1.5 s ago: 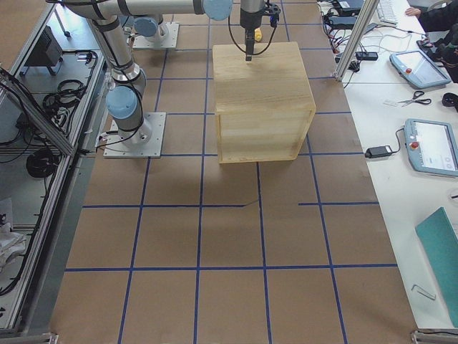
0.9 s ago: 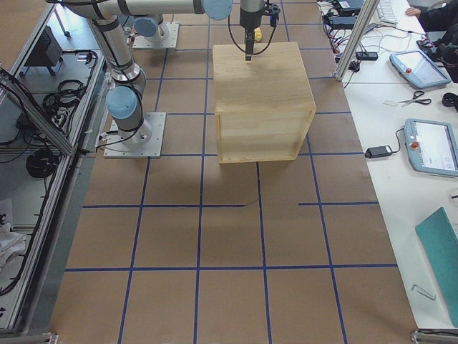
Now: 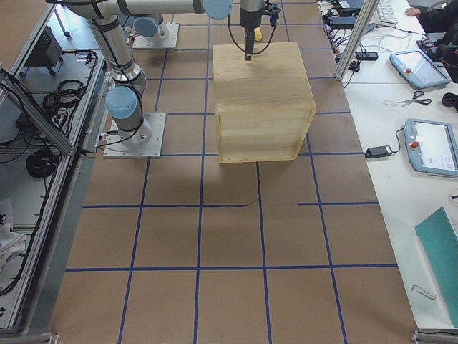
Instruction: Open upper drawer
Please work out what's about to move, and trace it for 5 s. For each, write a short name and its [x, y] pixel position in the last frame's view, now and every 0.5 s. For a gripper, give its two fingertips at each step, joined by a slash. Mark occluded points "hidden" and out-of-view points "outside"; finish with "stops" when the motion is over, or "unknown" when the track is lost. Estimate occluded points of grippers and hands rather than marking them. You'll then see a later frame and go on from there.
robot's left gripper: outside outside [235, 2]/[236, 9] [236, 19]/[238, 25] [238, 31]/[240, 36] [239, 39]/[243, 44] [239, 43]/[244, 48] [239, 46]/[244, 51] stops

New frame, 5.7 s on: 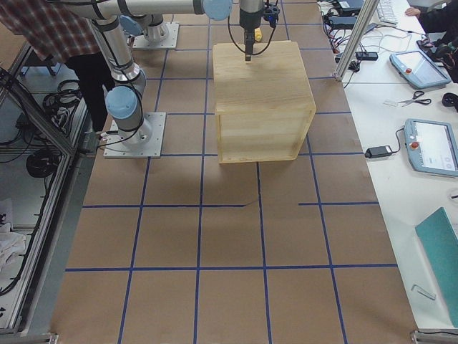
wooden upper drawer: [258, 74] [258, 69] [257, 65] [256, 61] [255, 57] [255, 54] [255, 52] stops
robot's left gripper: [240, 42]/[244, 49] [241, 37]/[246, 44] [242, 32]/[247, 39] [242, 30]/[246, 37] [244, 26]/[248, 33] [244, 23]/[248, 30] [244, 20]/[249, 27] [244, 18]/[248, 25] [241, 11]/[245, 18] outside outside

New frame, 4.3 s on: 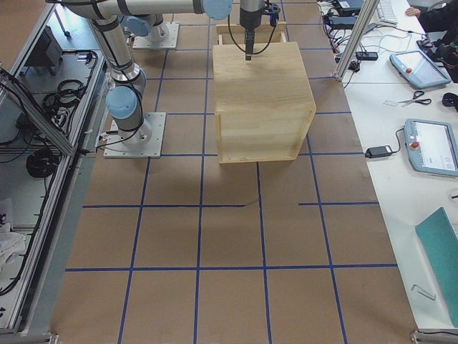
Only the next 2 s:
robot's left gripper: outside/[246, 4] outside outside outside outside

